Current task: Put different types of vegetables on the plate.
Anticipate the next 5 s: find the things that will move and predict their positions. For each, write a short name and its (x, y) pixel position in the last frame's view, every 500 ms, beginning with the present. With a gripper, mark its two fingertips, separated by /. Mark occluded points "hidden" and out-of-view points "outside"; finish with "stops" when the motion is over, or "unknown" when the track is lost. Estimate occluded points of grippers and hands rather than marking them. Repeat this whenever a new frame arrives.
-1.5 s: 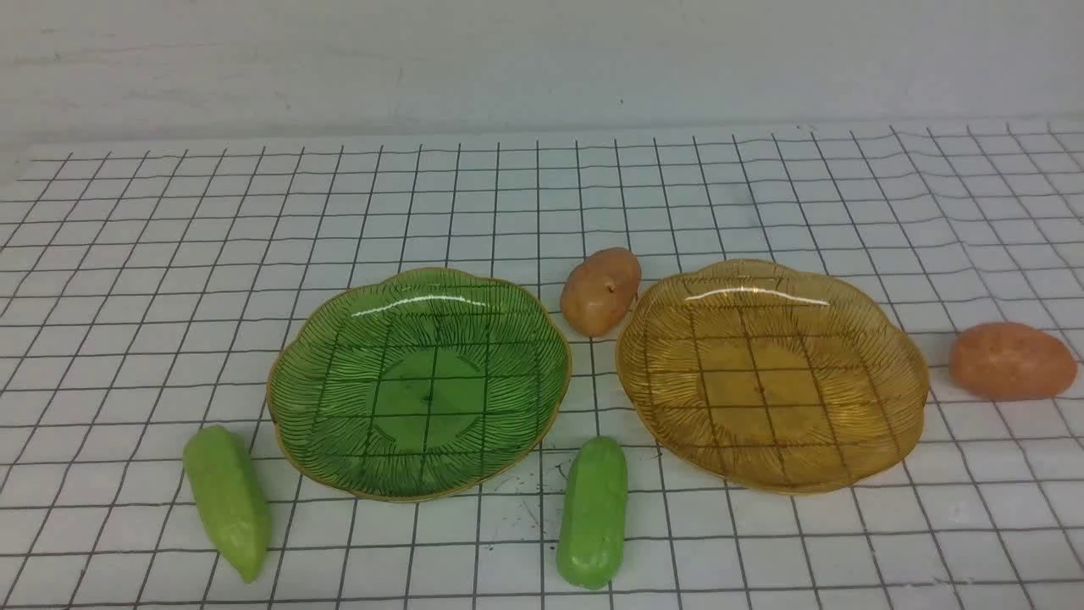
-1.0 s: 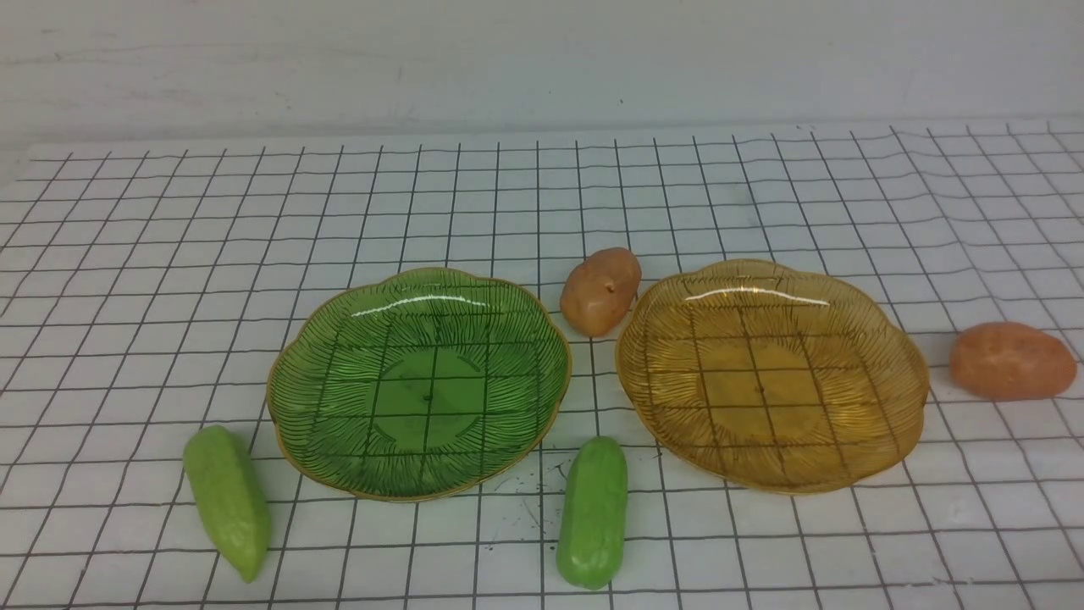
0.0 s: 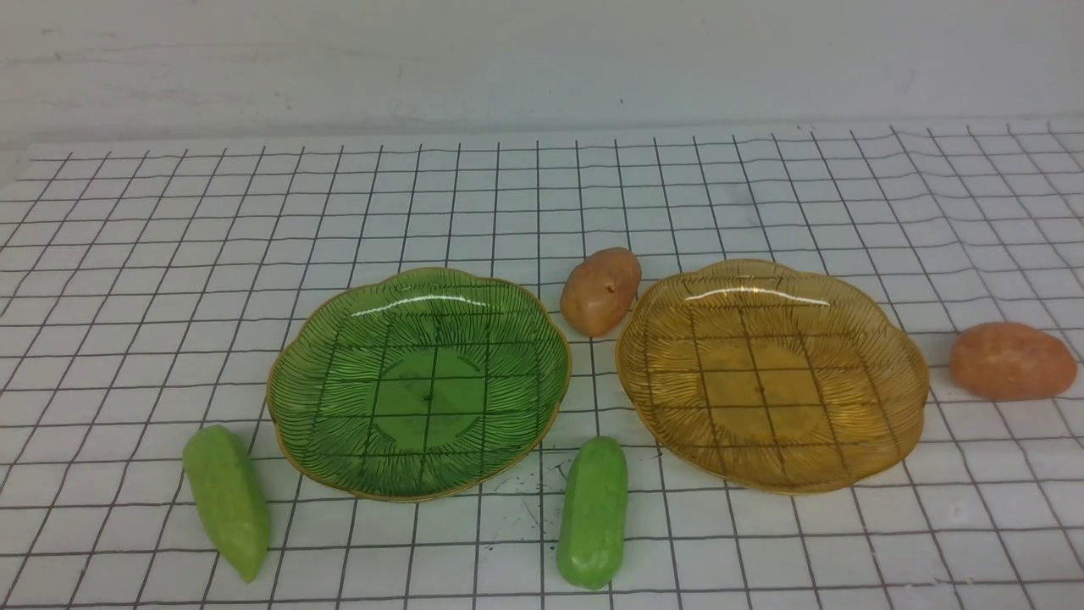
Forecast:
pointed green gourd: (227, 500) (227, 500) (227, 500) (245, 489) (291, 460) (337, 432) (364, 415) hidden hidden hidden (491, 390)
rounded green cucumber: (593, 512) (593, 512) (593, 512) (593, 512) (593, 512) (593, 512) (593, 512) (594, 513) (594, 513) (508, 476) (400, 429)
robot's left gripper: outside (147, 443)/(147, 443) (217, 514)/(218, 514) (182, 475)/(255, 475) (193, 525)/(245, 522) (299, 345)/(349, 355) (323, 357)/(408, 372) (596, 468)/(636, 490) (571, 514)/(639, 542) (527, 393)/(578, 413) (338, 396)/(386, 406)
robot's right gripper: outside outside outside outside (1078, 518)/(1078, 518) (1080, 430)/(1080, 430) (1066, 453)/(1066, 453) (1065, 457)/(1065, 457) (1064, 463)/(1064, 463) outside outside

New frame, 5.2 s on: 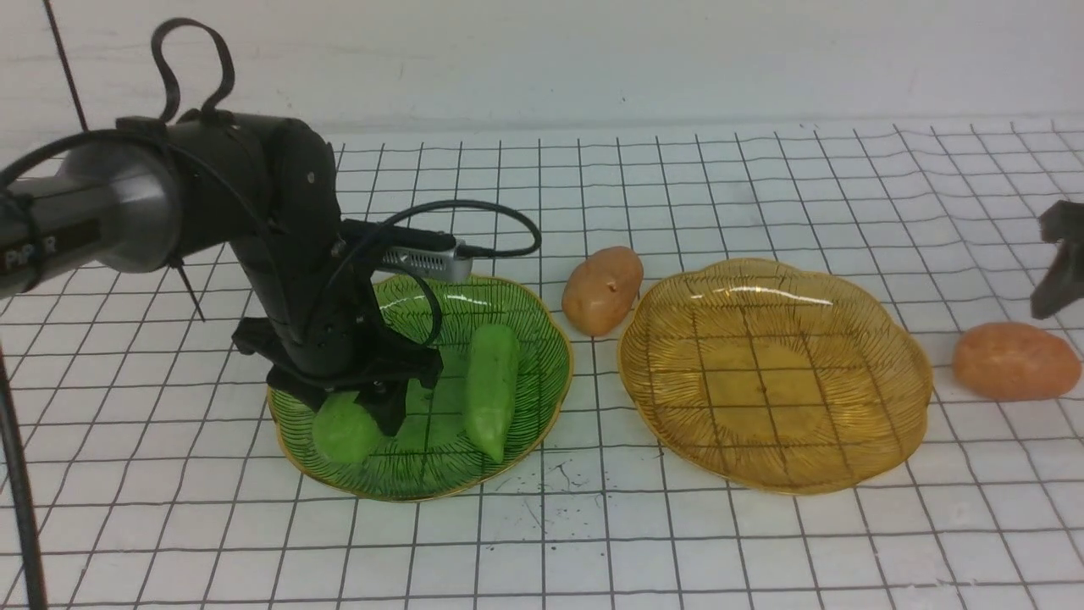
rounded green cucumber: (357, 410) (383, 408) (398, 407) stops
brown potato: (1013, 361) (1012, 360) (1003, 352) (985, 338) (982, 344) (959, 301) (922, 228) (830, 258) (758, 311) (745, 323) (747, 327)
robot's left gripper: (344, 414)/(391, 423) (334, 410)/(406, 425) (339, 411)/(402, 425) (336, 416)/(399, 429) (336, 416)/(400, 430) (341, 412)/(405, 424) (343, 415)/(406, 427) (378, 332)/(423, 338) (545, 266)/(545, 266) (580, 245)/(612, 253) (591, 270)/(646, 285)
robot's right gripper: (1039, 310)/outside (993, 318)/(1082, 359) (987, 321)/(1068, 376) (995, 272)/(1073, 327) (984, 283)/(1052, 344) (973, 314)/(1034, 372) (994, 194)/(1057, 238) (767, 250)/(835, 254) (747, 261)/(822, 266) (887, 107)/(968, 105) (984, 173)/(1076, 170)

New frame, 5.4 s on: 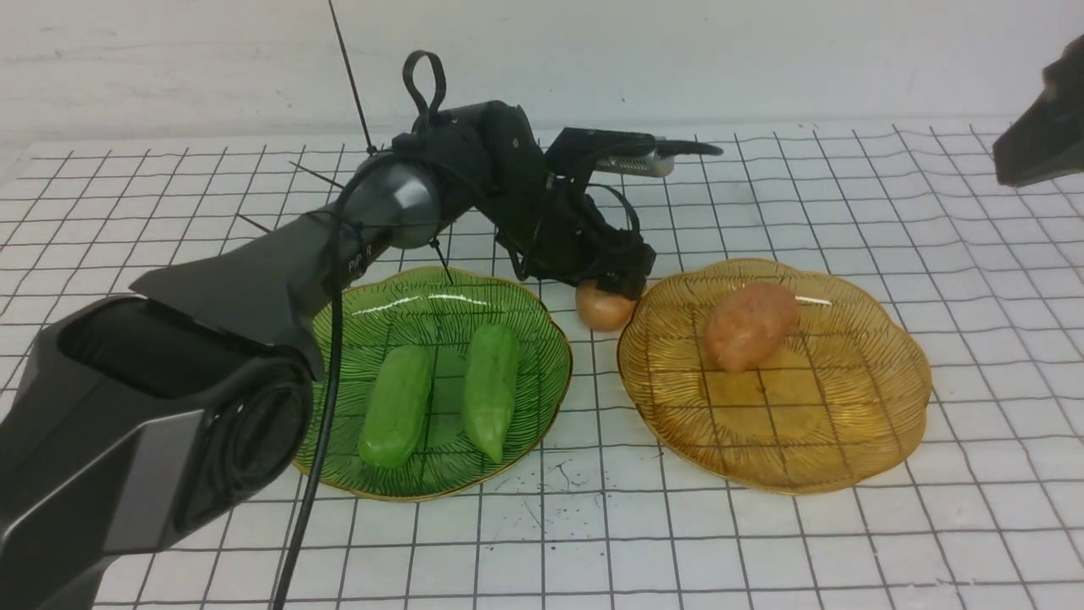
brown potato: (610, 290) (657, 312) (730, 371) (773, 399) (795, 406) (814, 414) stops
robot's left gripper: (593, 279)/(638, 288) (633, 301)/(683, 316) (687, 342)/(757, 375) (690, 293)/(706, 301) (560, 191)/(560, 191) (279, 406)/(279, 406) outside outside (57, 608)/(57, 608) outside outside
robot's right gripper: (1014, 161)/outside (1060, 140)/outside outside outside outside outside outside outside stops

